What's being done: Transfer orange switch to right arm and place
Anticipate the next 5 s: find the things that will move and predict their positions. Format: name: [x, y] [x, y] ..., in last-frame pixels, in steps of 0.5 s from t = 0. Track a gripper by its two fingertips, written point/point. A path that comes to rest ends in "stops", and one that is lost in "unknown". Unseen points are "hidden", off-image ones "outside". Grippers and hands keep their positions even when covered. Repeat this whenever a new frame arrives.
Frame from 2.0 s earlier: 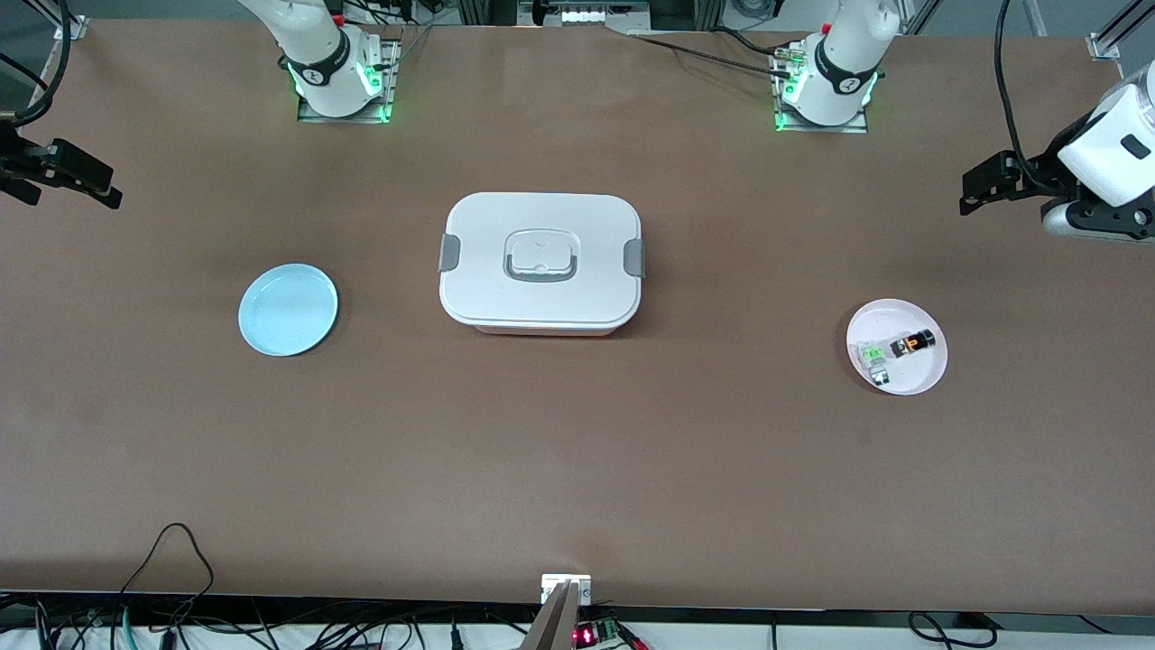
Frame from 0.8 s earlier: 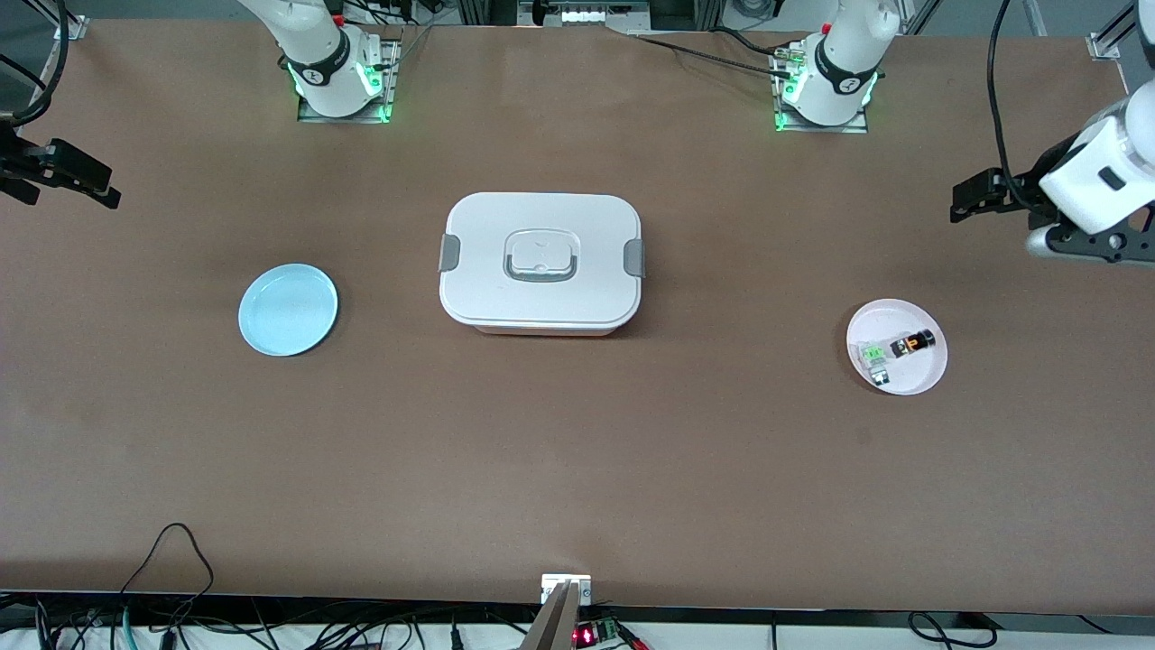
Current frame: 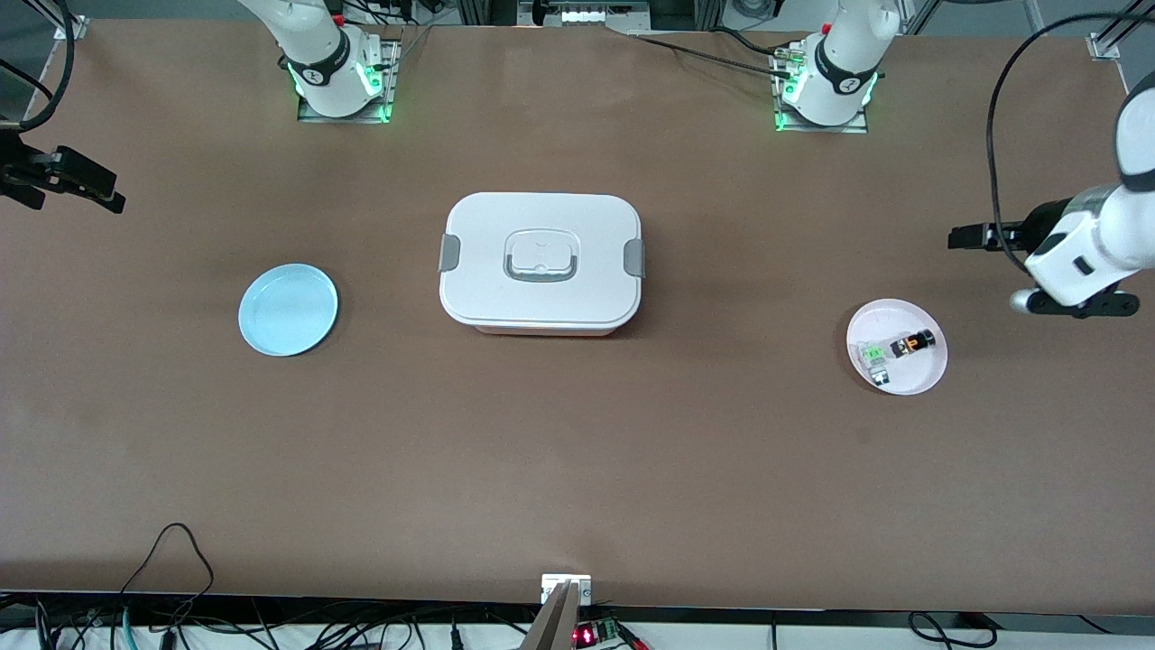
robot's left gripper: [950, 242]/[1010, 243] [912, 287]/[963, 280] [905, 326]/[951, 317] [898, 345]/[940, 333] [896, 349]/[934, 335] [893, 355]/[931, 341] [892, 354]/[925, 342] [893, 354]/[925, 343] [909, 351]/[943, 340] [918, 349]/[955, 341] [899, 361]/[936, 365]
robot's right gripper: [45, 203]/[119, 207] [58, 213]/[130, 217] [73, 215]/[141, 218] [105, 213]/[162, 213] [105, 222]/[162, 224] [105, 224]/[163, 227] [106, 224]/[163, 227] [114, 226]/[171, 229] [123, 227]/[178, 228] [153, 229]/[201, 226] [198, 229]/[245, 221]

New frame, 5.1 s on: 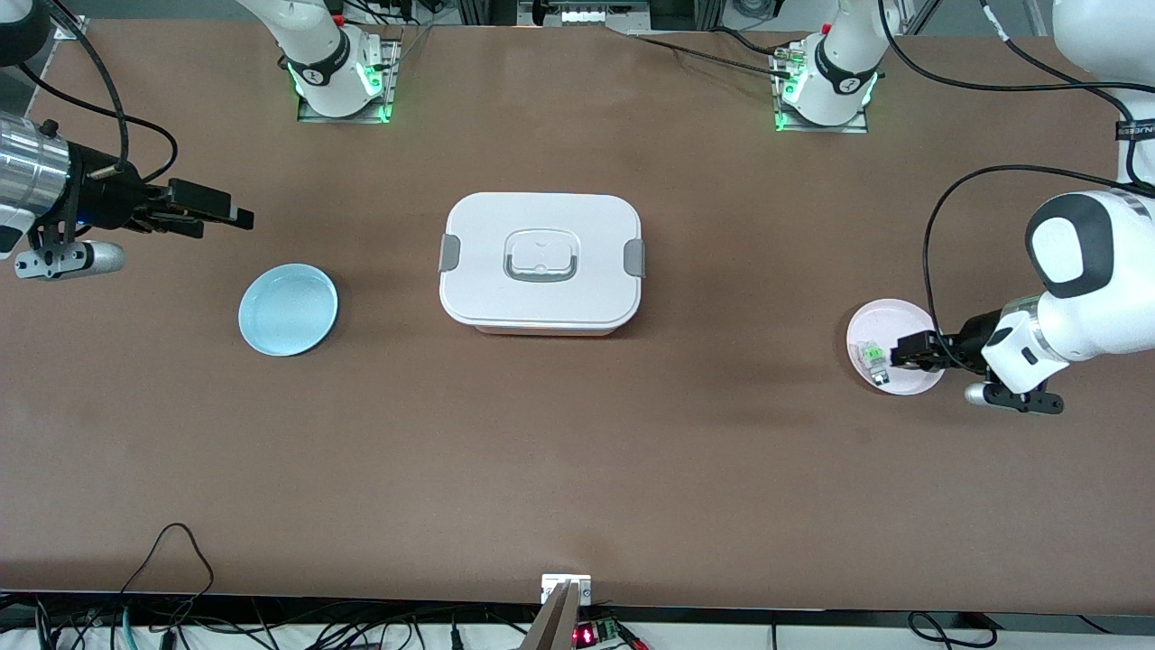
orange and black switch: [902, 354] [823, 301] [746, 258] [680, 258] [604, 256] [536, 246] stops
robot's left gripper: [891, 359]/[926, 365] [817, 300]/[838, 324] [732, 230]/[736, 268] [676, 232]/[666, 283] [604, 231]/[595, 287] [529, 217]/[527, 273] stops
robot's right gripper: [203, 231]/[250, 223] [276, 256]/[313, 243] [327, 264]/[357, 251] [378, 259]/[413, 242] [412, 254]/[450, 243] [460, 241]/[499, 237] [494, 249]/[523, 256] [505, 262]/[527, 275] [507, 253]/[529, 263] [514, 231]/[536, 238] [521, 243]/[536, 252]

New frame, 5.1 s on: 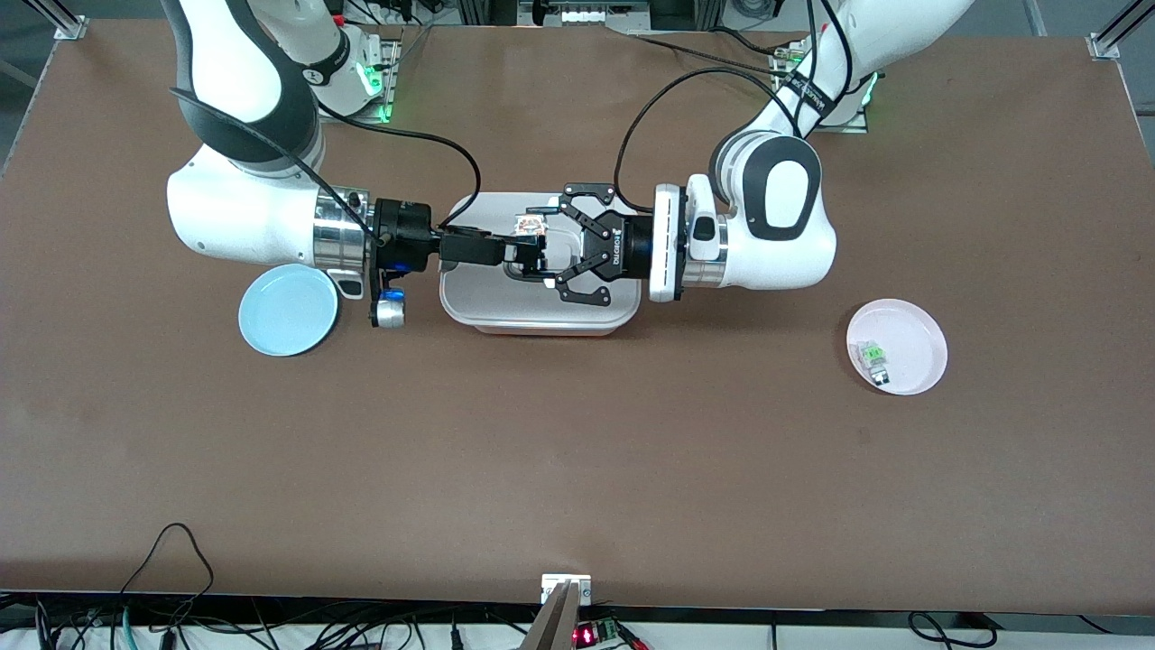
orange and black switch: [531, 244] [531, 244] [531, 244] [532, 244] [534, 244] [532, 242] [530, 240] [527, 239] [519, 243] [480, 263] [438, 274]
robot's left gripper: [524, 215]/[523, 271] [524, 215]/[523, 271] [524, 215]/[523, 271] [526, 217]/[525, 274] [527, 214]/[525, 276] [532, 208]/[530, 281] [566, 223]/[564, 298] [618, 226]/[610, 300] [645, 226]/[637, 294] [662, 230]/[661, 291] [680, 231]/[691, 284]
robot's right gripper: [522, 247]/[537, 254] [527, 258]/[539, 266] [530, 255]/[541, 262] [537, 257]/[543, 261] [538, 256]/[544, 259] [540, 248]/[546, 251] [532, 251]/[537, 253] [523, 254]/[527, 255] [513, 256]/[521, 256] [465, 282]/[477, 282] [427, 287]/[442, 284]

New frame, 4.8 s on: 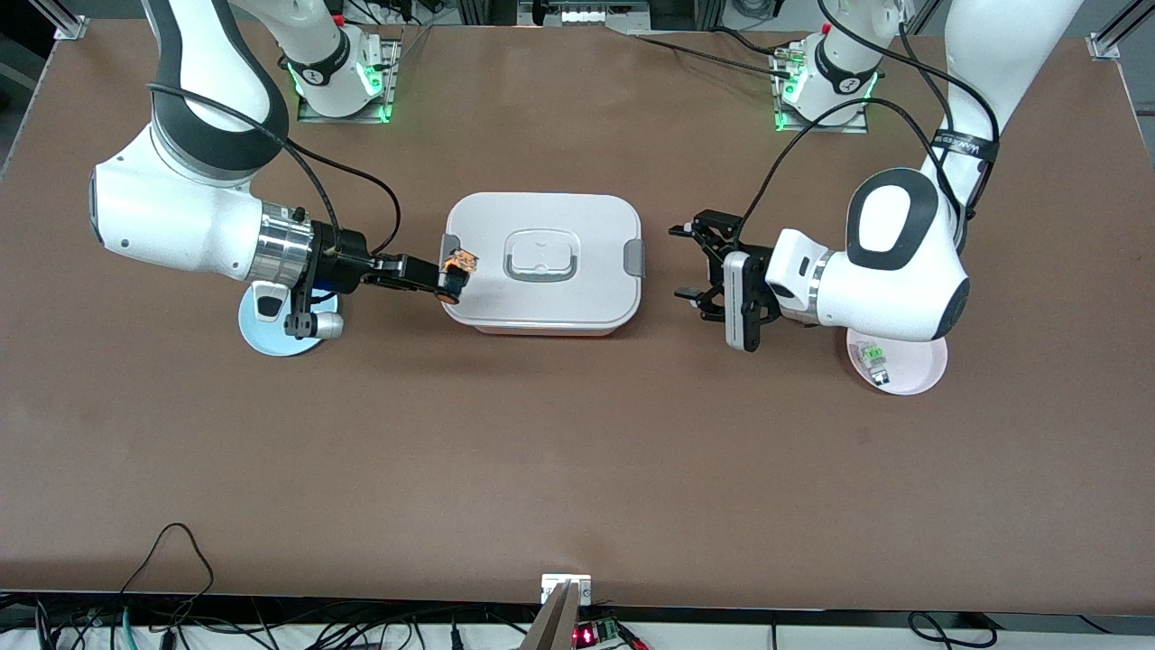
orange and black switch: [457, 274] [415, 273] [368, 277] [324, 283] [294, 287] hidden hidden hidden [285, 312] stops
robot's left gripper: [671, 232]/[675, 288] [703, 235]/[721, 284] [767, 254]/[806, 297] [847, 265]/[901, 307] [919, 275]/[986, 310] [957, 227]/[1029, 236] [939, 190]/[1011, 185] [943, 208]/[1015, 204] [935, 197]/[1007, 200] [932, 192]/[1005, 197] [924, 187]/[998, 194]
robot's right gripper: [445, 287]/[457, 286] [405, 284]/[422, 279] [358, 290]/[377, 283] [286, 300]/[307, 287] [284, 311]/[300, 294] [265, 317]/[277, 299] [264, 321]/[273, 302] [275, 321]/[283, 303] [284, 320]/[292, 303] [271, 323]/[286, 291] [255, 315]/[290, 273]

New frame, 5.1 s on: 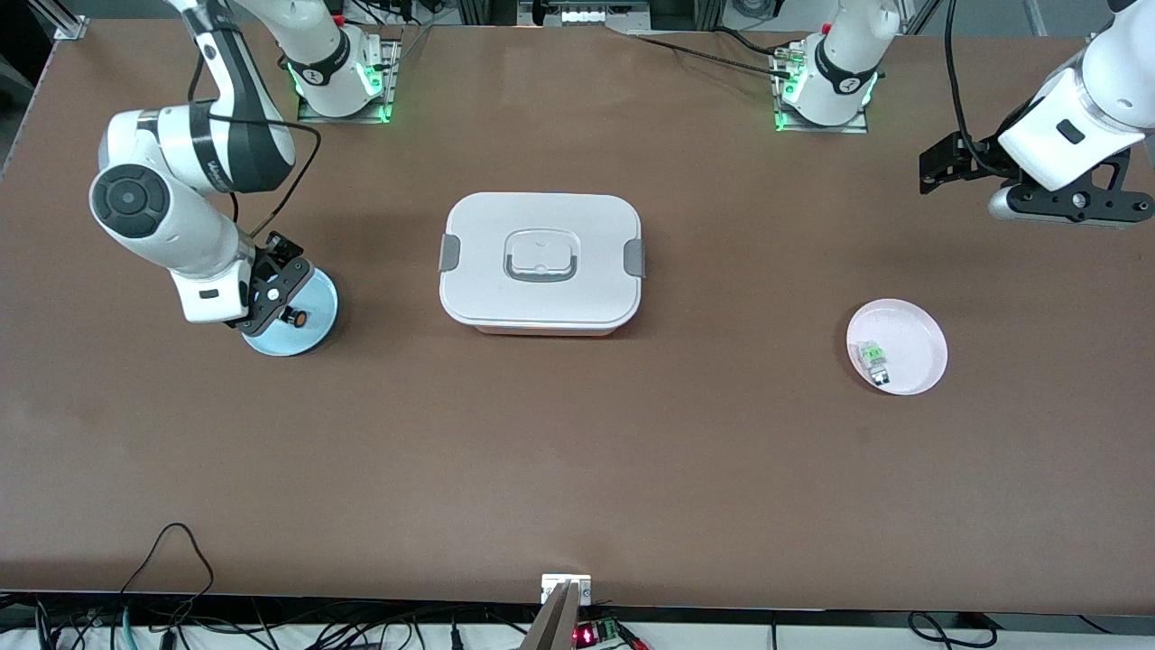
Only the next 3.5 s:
robot's right gripper: [253, 314]/[291, 272] [227, 288]/[287, 267] [140, 245]/[210, 253] [7, 217]/[79, 233] [15, 194]/[89, 207] [22, 180]/[96, 190] [32, 180]/[106, 189] [38, 181]/[113, 189]

